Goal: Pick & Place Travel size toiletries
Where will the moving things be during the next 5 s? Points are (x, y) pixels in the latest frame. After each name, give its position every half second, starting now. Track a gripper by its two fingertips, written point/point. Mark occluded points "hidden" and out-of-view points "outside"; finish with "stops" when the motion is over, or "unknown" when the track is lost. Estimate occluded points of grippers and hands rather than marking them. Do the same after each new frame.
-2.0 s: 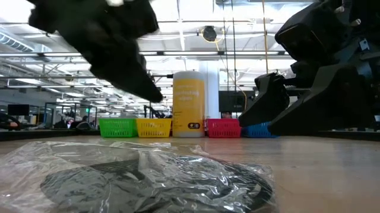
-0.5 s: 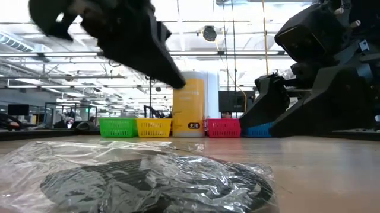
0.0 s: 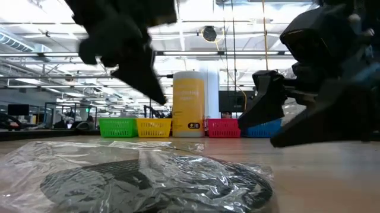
black brush in snug plastic wrap: (175, 147) (175, 147) (170, 137) (180, 127) (232, 59) (265, 34) (245, 44) (197, 66) (158, 87) (156, 106) (155, 126)
robot's left gripper: (167, 104)/(167, 104) (149, 149)/(149, 149) (157, 147)/(157, 147) (162, 114)/(162, 114) (181, 41)/(181, 40) (230, 46)/(239, 38) (248, 27)/(253, 17) (225, 47)/(226, 45) (154, 84)/(155, 84) (153, 117)/(154, 116) (152, 101)/(159, 97)
robot's right gripper: (274, 136)/(245, 124) (232, 151)/(210, 125) (207, 139)/(197, 119) (207, 129)/(207, 128) (252, 52)/(252, 52) (287, 24)/(287, 24) (281, 27)/(281, 27) (279, 35)/(272, 41) (279, 36)/(268, 46) stops

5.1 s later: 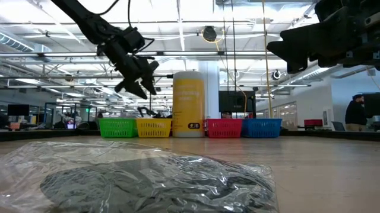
black brush in loose plastic bag: (145, 183) (145, 183) (145, 183) (145, 183) (145, 183) (159, 165) (181, 135) (203, 108) (240, 100) (240, 101) (226, 106)
robot's left gripper: (149, 99)/(156, 95) (144, 116)/(144, 116) (151, 125)/(151, 125) (157, 86)/(157, 86) (124, 71)/(124, 70) (111, 167)/(110, 167) (140, 178)/(140, 178) (174, 86)/(174, 83) (219, 42)/(219, 40) (252, 85)/(265, 84) (246, 103)/(247, 104)
robot's right gripper: (279, 37)/(267, 46) (278, 37)/(267, 47) (278, 38)/(267, 47) (291, 53)/(273, 56) (344, 92)/(283, 91) (285, 171)/(219, 126) (240, 149)/(209, 122) (238, 99)/(234, 98) (261, 100)/(259, 101) (260, 99)/(258, 100) (269, 114)/(262, 118)

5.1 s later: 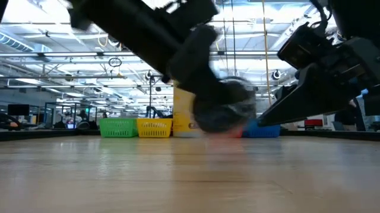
black brush in loose plastic bag: (223, 107) (193, 102) (162, 97) (155, 112) (154, 128) stops
robot's left gripper: (231, 98)/(233, 98) (147, 80)/(148, 80) (155, 89)/(156, 88) (153, 108)/(159, 104) (155, 97)/(161, 93) (159, 122)/(160, 122) (159, 89)/(159, 89) (159, 74)/(159, 74) (158, 60)/(158, 60) (160, 53)/(160, 52) (160, 51)/(160, 50)
robot's right gripper: (269, 117)/(262, 121) (267, 117)/(260, 121) (262, 115)/(257, 118) (263, 116)/(258, 120) (263, 117)/(258, 120) (262, 116)/(257, 119) (276, 100)/(268, 106) (302, 61)/(302, 61) (317, 57)/(317, 57) stops

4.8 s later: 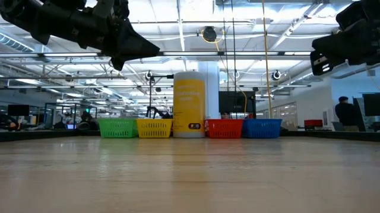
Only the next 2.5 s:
robot's left gripper: (160, 51)/(160, 50) (160, 51)/(160, 50) (149, 37)/(149, 36) (105, 24)/(104, 23) (88, 36)/(87, 35) (83, 48)/(82, 47)

